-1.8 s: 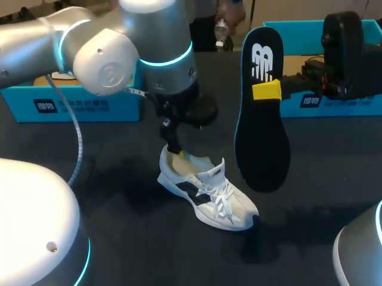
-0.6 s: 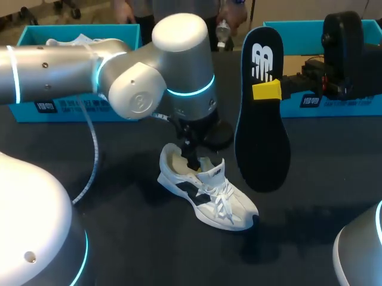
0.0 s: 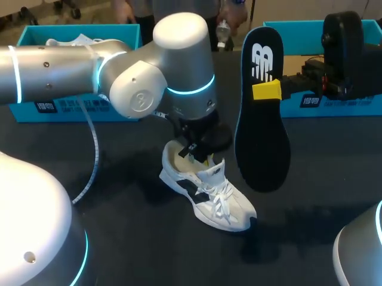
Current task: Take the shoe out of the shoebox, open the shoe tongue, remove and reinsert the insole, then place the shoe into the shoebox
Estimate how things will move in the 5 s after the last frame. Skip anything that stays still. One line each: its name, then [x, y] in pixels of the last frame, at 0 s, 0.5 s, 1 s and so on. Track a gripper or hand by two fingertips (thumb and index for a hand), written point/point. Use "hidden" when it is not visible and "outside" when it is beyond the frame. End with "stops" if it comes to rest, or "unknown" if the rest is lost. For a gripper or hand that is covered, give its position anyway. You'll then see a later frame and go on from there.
white sneaker: [207, 188] [209, 185] [195, 184] [192, 189] [190, 195] [199, 197] stops
clear water bottle: [223, 32] [224, 32] [224, 31] [225, 31] [226, 30] [227, 30] [226, 31] [225, 31] [223, 31] [223, 30] [206, 21]
hand on the left: [134, 21]/[126, 26] [134, 20]/[127, 26] [135, 20]/[128, 25] [136, 20]/[129, 26] [137, 21]/[130, 26] [138, 21]/[131, 27] [136, 21]/[129, 26] [135, 21]/[128, 26] [135, 21]/[127, 26] [136, 21]/[128, 26] [161, 10]/[161, 19]
hand on the right: [218, 21]/[229, 29] [218, 21]/[229, 29] [219, 20]/[230, 28] [220, 20]/[231, 28] [221, 20]/[232, 28] [222, 20]/[233, 28] [221, 20]/[232, 28] [219, 20]/[231, 28] [217, 20]/[229, 28] [217, 19]/[229, 26] [197, 13]/[202, 24]
robot's left gripper: [206, 163]/[205, 164] [207, 159]/[205, 160] [199, 156]/[197, 157] [193, 159]/[191, 159] [195, 170]/[193, 170] [207, 174]/[205, 174] [214, 177]/[212, 177] [228, 163]/[203, 166] [220, 135]/[189, 146] [210, 128]/[183, 141] [205, 113]/[186, 128]

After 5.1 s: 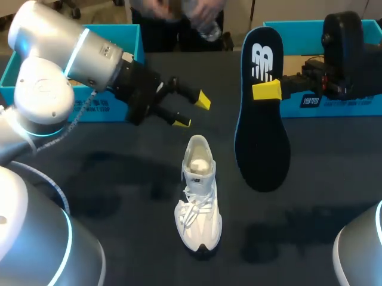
black and blue insole: [262, 113] [262, 113] [262, 105] [262, 97] [258, 89] [252, 80] [243, 76] [236, 79] [231, 80] [228, 81] [228, 80]
clear water bottle: [202, 19] [201, 33] [202, 33] stops
hand on the left: [167, 7]/[169, 17] [195, 2]/[192, 11] [200, 6]/[203, 16] [205, 9]/[214, 21] [212, 8]/[221, 22] [219, 6]/[224, 21] stops
hand on the right: [192, 11]/[195, 24] [199, 20]/[199, 32] [202, 22]/[201, 35] [204, 25]/[202, 38] [205, 27]/[203, 39] stops
robot's left gripper: [207, 109]/[189, 125] [210, 96]/[199, 116] [209, 89]/[198, 110] [196, 80]/[192, 103] [192, 82]/[189, 105] [192, 82]/[188, 105] [195, 81]/[192, 103] [203, 73]/[202, 95] [206, 69]/[205, 93] [211, 66]/[210, 90] [222, 66]/[222, 89]
robot's right gripper: [253, 93]/[252, 93] [253, 93]/[252, 93] [253, 93]/[252, 93] [256, 77]/[256, 77] [247, 63]/[246, 63] [242, 54]/[242, 55] [234, 52]/[234, 52] [224, 54]/[224, 54] [222, 55]/[222, 56] [218, 54]/[218, 54] [218, 54]/[218, 54]

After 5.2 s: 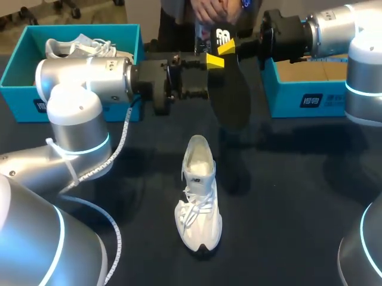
black and blue insole: [228, 80] [228, 80] [228, 78] [228, 77] [227, 77] [215, 81] [200, 85] [189, 86] [184, 86] [179, 80] [180, 89]
hand on the right: [206, 28]/[203, 39] [206, 28]/[203, 39] [206, 28]/[203, 39] [206, 28]/[203, 39] [206, 28]/[202, 38] [206, 26]/[202, 36] [205, 25]/[202, 36] [205, 24]/[202, 35] [207, 20]/[202, 34] [211, 12]/[202, 33] [211, 11]/[202, 32]
robot's left gripper: [223, 65]/[223, 89] [227, 70]/[226, 83] [227, 70]/[227, 79] [229, 71]/[228, 76] [228, 74]/[228, 75] [218, 78]/[218, 80] [191, 85]/[191, 87] [188, 85]/[188, 88] [182, 87]/[182, 89] [179, 85]/[179, 87] [181, 91]/[181, 92]
robot's right gripper: [218, 54]/[218, 54] [218, 54]/[218, 54] [218, 54]/[218, 54] [218, 53]/[218, 54] [218, 53]/[218, 54] [225, 42]/[226, 61] [238, 40]/[239, 68] stops

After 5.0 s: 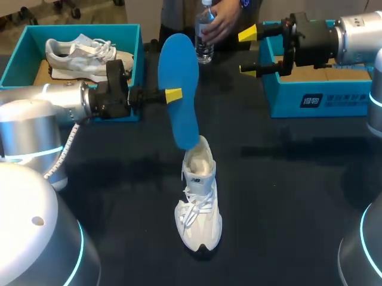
black and blue insole: [180, 89] [177, 87] [182, 88] [186, 96] [187, 101] [193, 107] stops
clear water bottle: [205, 33] [205, 33] [204, 33] [199, 33] [186, 32] [183, 36] stops
hand on the left: outside [207, 1]/[202, 8] [212, 5]/[207, 12] [206, 3]/[202, 12] [190, 4]/[185, 13] [187, 9]/[184, 20] [185, 10]/[181, 21] [180, 14]/[176, 25] [175, 17]/[172, 29] [173, 14]/[171, 27] [173, 12]/[172, 25]
hand on the right: [211, 11]/[202, 32] [211, 11]/[202, 33] [210, 14]/[201, 35] [204, 13]/[196, 33] [190, 13]/[184, 28] [188, 15]/[181, 35] [186, 14]/[180, 35] [185, 13]/[179, 35] stops
robot's left gripper: [181, 91]/[181, 92] [179, 87]/[180, 88] [183, 84]/[184, 83] [187, 89]/[187, 88] [186, 91]/[186, 90] [194, 95]/[194, 94] stops
robot's right gripper: [238, 41]/[240, 68] [238, 41]/[240, 68] [238, 41]/[240, 68] [238, 41]/[240, 68] [238, 41]/[240, 68] [236, 36]/[243, 64] [220, 15]/[240, 43] [192, 11]/[226, 33] [165, 23]/[208, 34] [158, 33]/[200, 39] [180, 26]/[221, 41]

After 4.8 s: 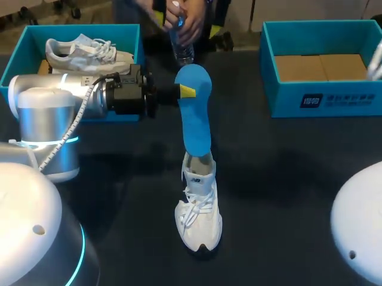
black and blue insole: [195, 108] [195, 108] [195, 108] [195, 108] [195, 108] [191, 101] [183, 84] [176, 69] [171, 62] [167, 60] [168, 62]
clear water bottle: [181, 36] [180, 36] [180, 36] [179, 36] [181, 35] [183, 34] [181, 36] [187, 34] stops
hand on the left: [172, 13]/[171, 26] [174, 11]/[173, 23] [177, 9]/[175, 21] [178, 8]/[176, 19] [183, 6]/[180, 16] [186, 5]/[182, 16] [185, 8]/[178, 17] [195, 9]/[184, 15] [199, 7]/[184, 12] [194, 11]/[181, 23] [189, 17]/[183, 31]
hand on the right: [183, 12]/[178, 34] [182, 12]/[177, 34] [181, 11]/[177, 34] [181, 11]/[176, 33] [184, 11]/[179, 32] [187, 12]/[183, 33] [204, 11]/[203, 26] outside outside outside outside
robot's left gripper: [195, 96]/[195, 94] [195, 96]/[195, 94] [195, 96]/[195, 94] [195, 96]/[195, 94] [195, 96]/[195, 94] [192, 92]/[192, 90] [184, 80]/[184, 80] [181, 76]/[181, 77] [173, 73]/[173, 74] [167, 67]/[166, 69] [168, 69]/[167, 71]
robot's right gripper: [166, 26]/[208, 36] [195, 29]/[232, 51] [209, 37]/[238, 66] [222, 40]/[240, 73] [226, 52]/[233, 85] [231, 57]/[226, 89] [234, 59]/[228, 90] [236, 54]/[230, 85] stops

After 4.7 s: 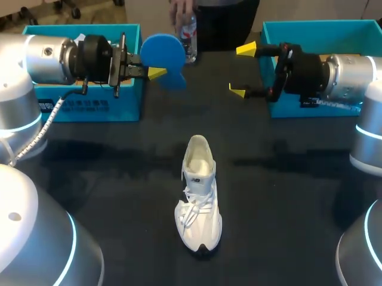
black and blue insole: [165, 60] [170, 63] [173, 68] [175, 78] [183, 77] [188, 76] [191, 78] [195, 78] stops
clear water bottle: [186, 33] [191, 34] [196, 36] [200, 38] [199, 37] [191, 36] [174, 33] [172, 33] [172, 33] [176, 33] [178, 33]
hand on the left: [191, 16]/[180, 30] [188, 17]/[186, 31] [186, 20]/[191, 33] [190, 25]/[197, 38] [187, 25]/[195, 36] [178, 23]/[186, 34] [160, 19]/[166, 32] [159, 21]/[164, 35] [160, 21]/[165, 36] [163, 23]/[169, 38] [166, 24]/[171, 39]
robot's left gripper: [166, 68]/[166, 70] [171, 70]/[171, 73] [175, 67]/[175, 70] [175, 73]/[175, 75] [185, 73]/[185, 74] [188, 70]/[188, 72] [192, 73]/[191, 75] [195, 73]/[195, 74] stops
robot's right gripper: [236, 54]/[230, 85] [236, 54]/[230, 85] [236, 54]/[229, 85] [236, 54]/[229, 85] [227, 64]/[223, 93] [219, 71]/[218, 100] [209, 72]/[213, 96] [205, 79]/[209, 96] [203, 83]/[206, 98] [201, 83]/[204, 94] [199, 83]/[202, 92]

